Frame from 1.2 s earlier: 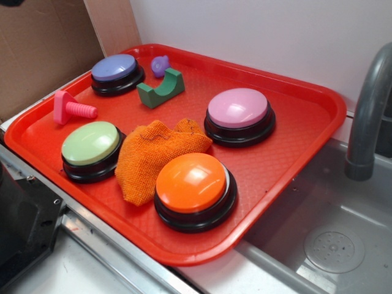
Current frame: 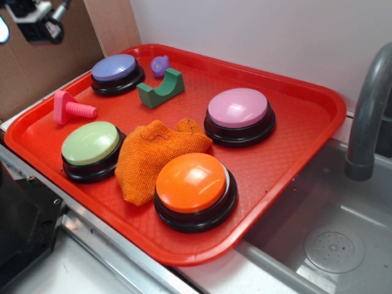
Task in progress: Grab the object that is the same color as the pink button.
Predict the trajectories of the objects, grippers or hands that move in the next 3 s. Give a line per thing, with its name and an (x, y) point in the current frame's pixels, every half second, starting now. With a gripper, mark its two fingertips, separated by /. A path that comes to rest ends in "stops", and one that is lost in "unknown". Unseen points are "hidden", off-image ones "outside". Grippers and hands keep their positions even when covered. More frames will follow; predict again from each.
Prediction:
pink toy screw: (74, 108) (74, 108) (74, 108) (79, 97) (88, 79) (97, 60) (102, 49)
robot's right gripper: (2, 42)/(47, 42) (31, 81)/(72, 78) (50, 110)/(89, 110) (61, 118)/(90, 119) (69, 118)/(86, 118) (73, 99)/(90, 99) (105, 48)/(122, 49)

